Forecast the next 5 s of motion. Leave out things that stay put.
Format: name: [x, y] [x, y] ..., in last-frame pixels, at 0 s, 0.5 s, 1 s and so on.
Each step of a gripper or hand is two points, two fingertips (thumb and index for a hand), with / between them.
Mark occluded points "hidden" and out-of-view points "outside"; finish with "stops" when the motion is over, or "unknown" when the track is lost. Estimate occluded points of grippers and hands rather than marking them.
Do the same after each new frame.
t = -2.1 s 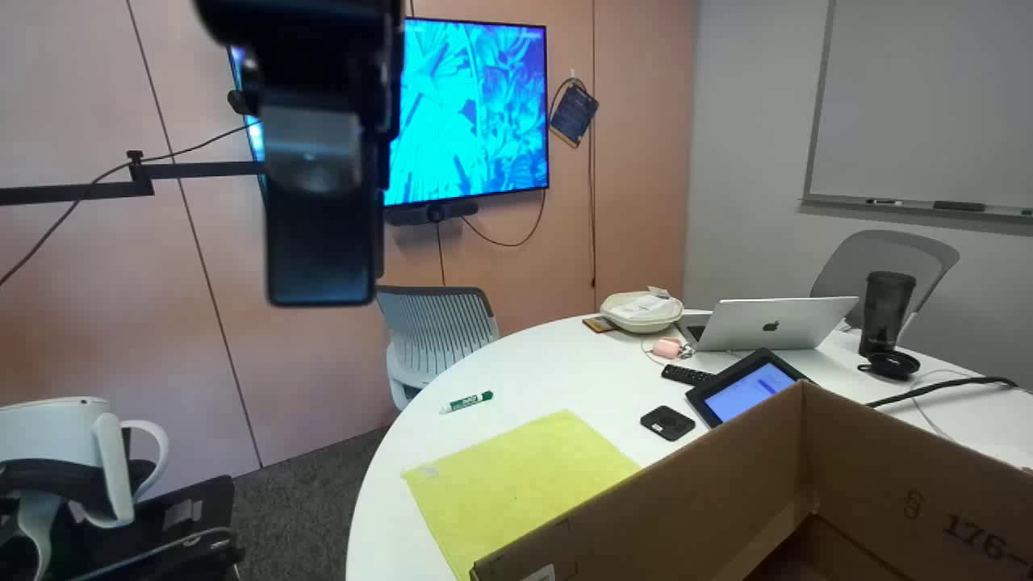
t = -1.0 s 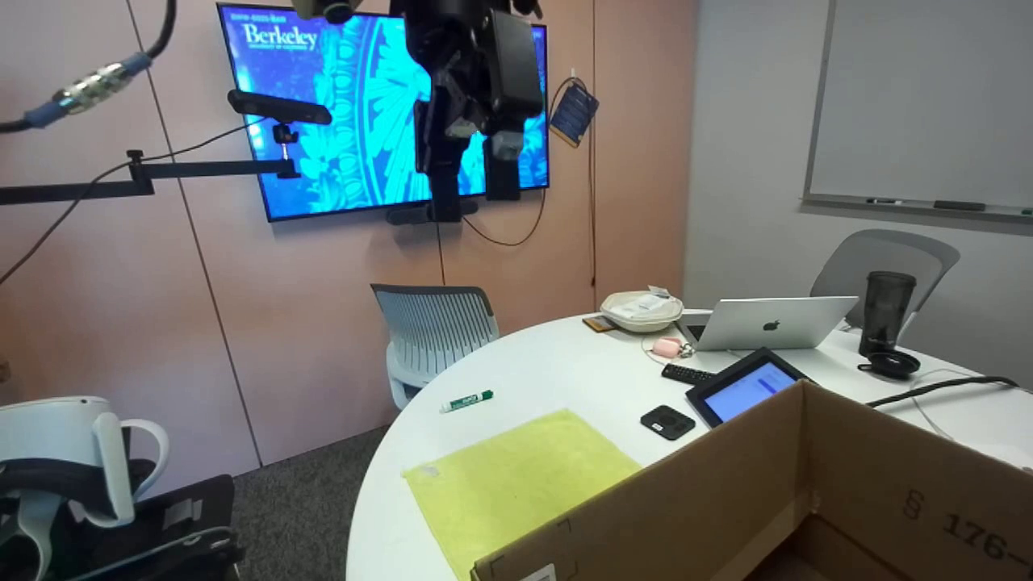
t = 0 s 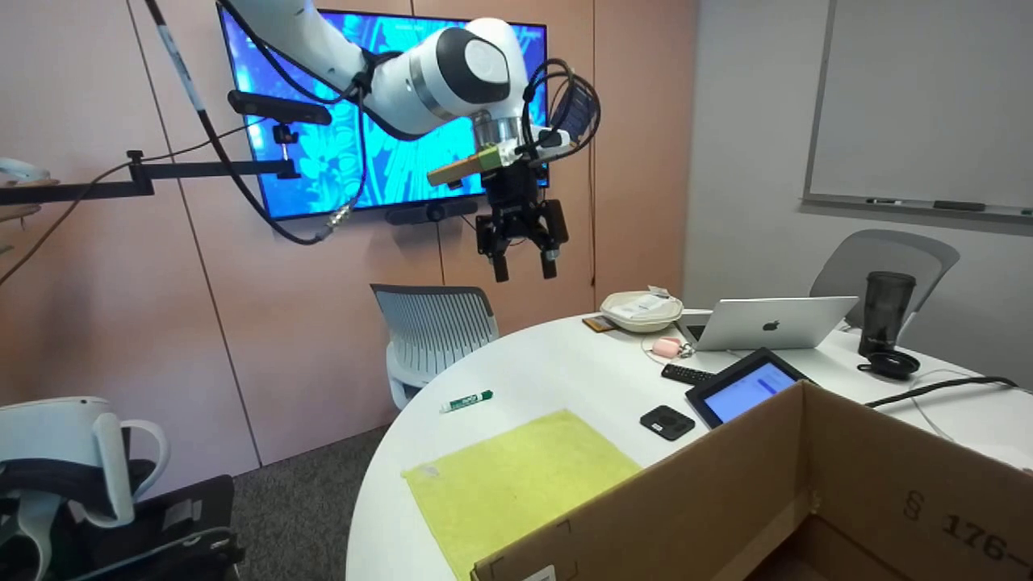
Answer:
green and white marker: [467, 400] [467, 400] [467, 400] [467, 400] [467, 400] [467, 400] [467, 400] [468, 402] [469, 403] [471, 399] [508, 390]
human hand: [23, 165]/[50, 181] [38, 214]/[66, 220] [58, 244]/[90, 249] [83, 259]/[109, 261] [92, 279]/[117, 277] [102, 295]/[127, 293] [118, 300]/[139, 302] outside outside outside outside
gripper: [552, 278]/[507, 282] [521, 319]/[483, 321] [487, 351]/[456, 349] [473, 372]/[449, 366] [466, 373]/[447, 361] [461, 388]/[443, 375] [470, 406]/[452, 393] [482, 410]/[464, 395] [479, 408]/[469, 400] [477, 401]/[473, 399] [507, 381]/[503, 380]

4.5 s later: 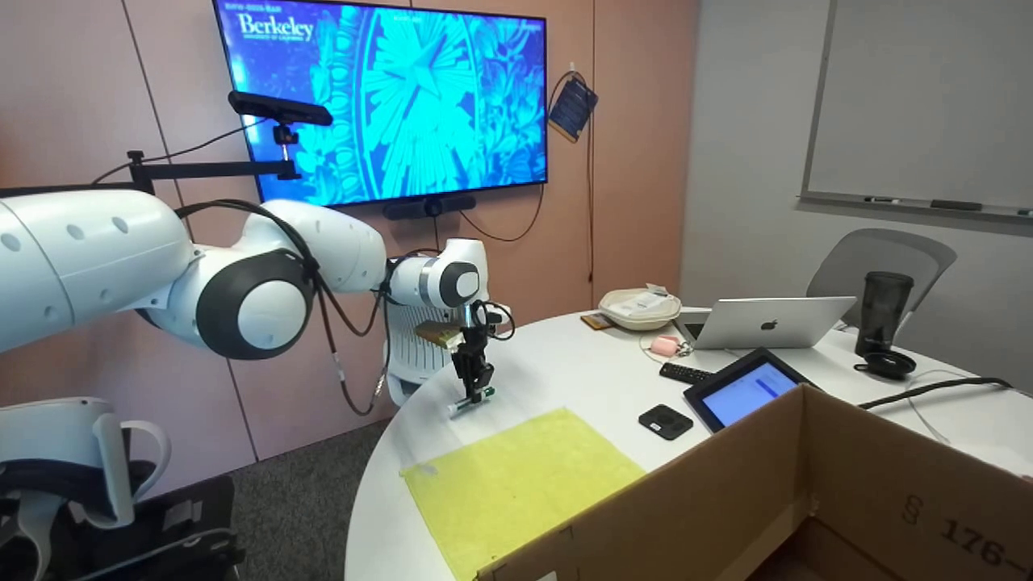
green and white marker: [471, 399] [511, 390] [543, 391] [551, 395] [554, 405] [550, 436] [546, 478] [538, 490] [527, 492] stops
gripper: [477, 400]/[474, 398] [510, 381]/[506, 379] [554, 394]/[549, 392] [559, 397]/[553, 395] [565, 405]/[559, 402] [559, 437]/[552, 434] [554, 480]/[549, 476] [544, 504]/[540, 499] [533, 496]/[529, 491] [530, 489]/[527, 484] [538, 491]/[524, 469]

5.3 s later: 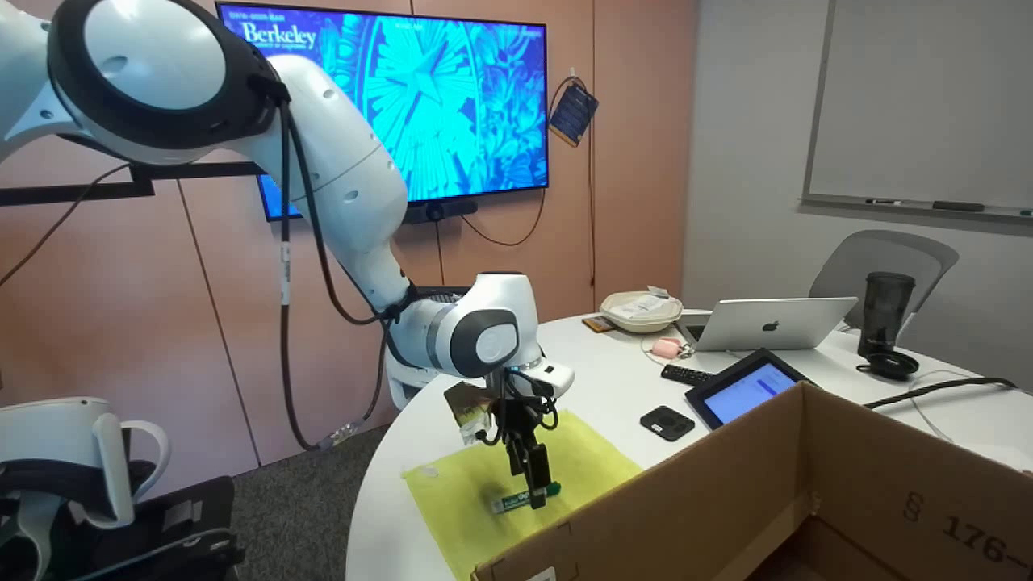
gripper: [539, 503]/[518, 473] [526, 531]/[504, 495] [497, 575]/[481, 531] outside/[468, 567] outside/[482, 564] outside/[490, 576] outside/[495, 579] [512, 564]/[512, 563] [521, 532]/[520, 529] [491, 476]/[488, 474] [449, 465]/[447, 464]

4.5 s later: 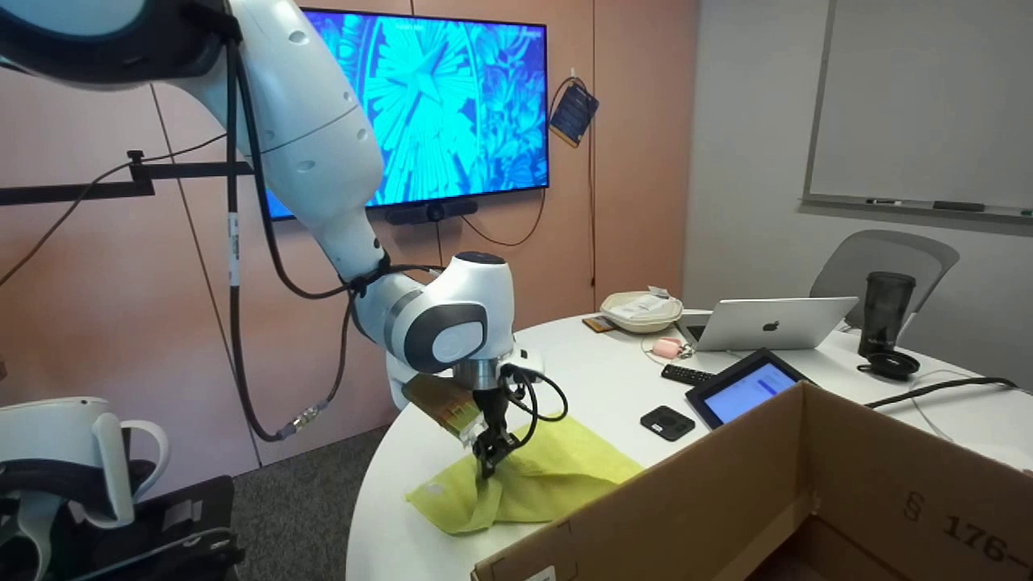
human hand: outside outside outside outside [52, 271]/[86, 268] [64, 288]/[98, 283] [71, 311]/[105, 305] [74, 324]/[108, 319] [73, 326]/[105, 324] outside outside
gripper: [488, 474]/[486, 472] [447, 465]/[445, 464] [441, 466]/[428, 465] [477, 446]/[441, 442] [548, 421]/[512, 415] [590, 419]/[557, 409] [607, 451]/[577, 434] [612, 476]/[583, 454] [610, 480]/[581, 456] stops

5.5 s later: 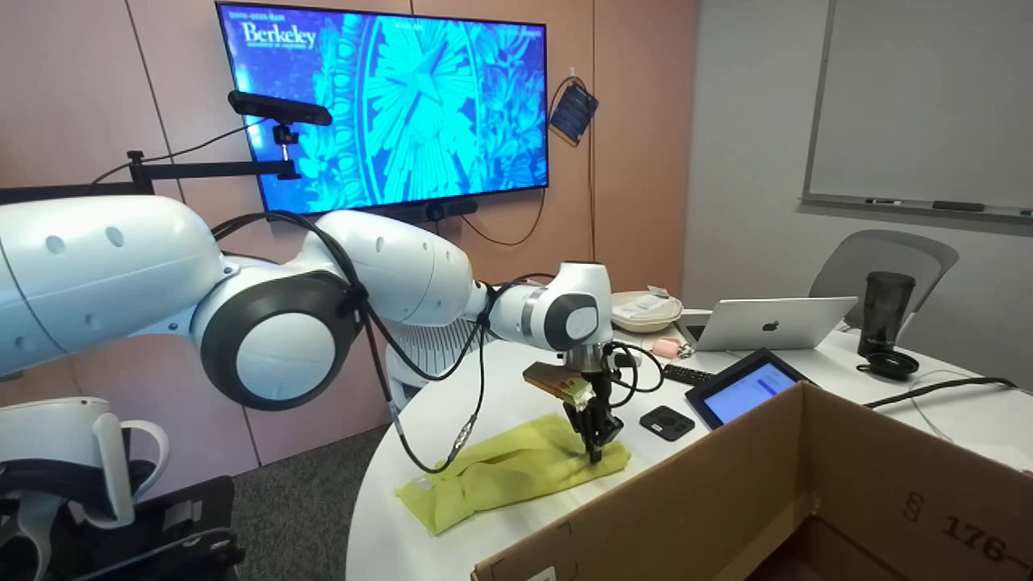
yellow cloth: [510, 473] [509, 472] [504, 466] [496, 459] [488, 458] stops
gripper: [597, 460]/[595, 459] [592, 464]/[590, 463] [591, 425]/[590, 424] [538, 395]/[538, 395] [500, 403]/[500, 403] [512, 408]/[493, 403] [534, 384]/[495, 379] [547, 388]/[504, 384] [531, 425]/[493, 412] [482, 482]/[461, 455] [434, 487]/[440, 455]

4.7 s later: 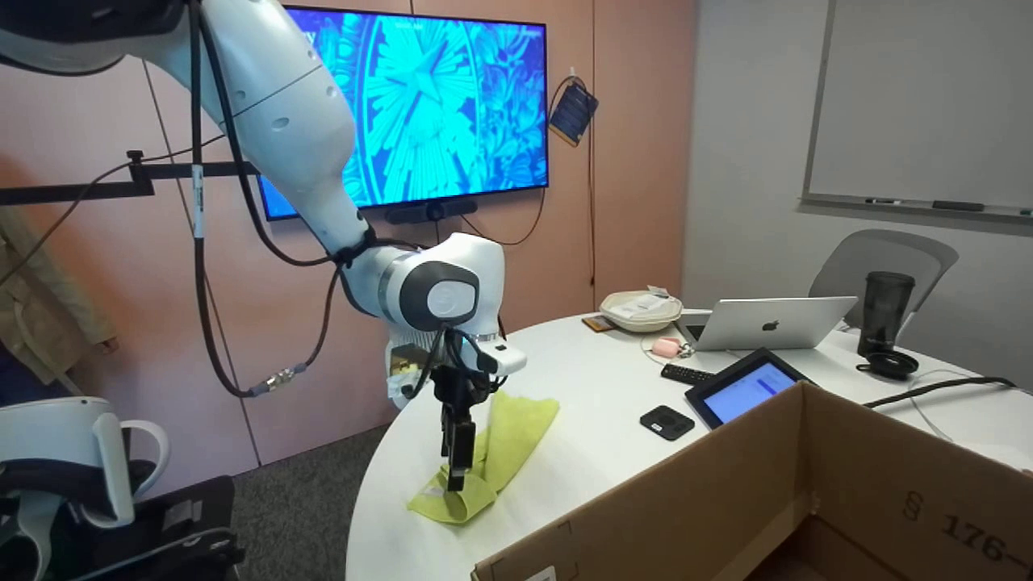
yellow cloth: [486, 458] [486, 458] [486, 458] [486, 459] [486, 462] [482, 467] [477, 472] [471, 478] [464, 485] [457, 495] [456, 498]
gripper: [457, 488]/[449, 457] [417, 491]/[434, 457] [412, 494]/[443, 461] [420, 517]/[452, 484] [427, 523]/[461, 489] [426, 523]/[451, 499] [435, 514]/[439, 510] [431, 518]/[433, 515] [422, 520]/[426, 517] [453, 498]/[456, 495] [493, 426]/[495, 424]

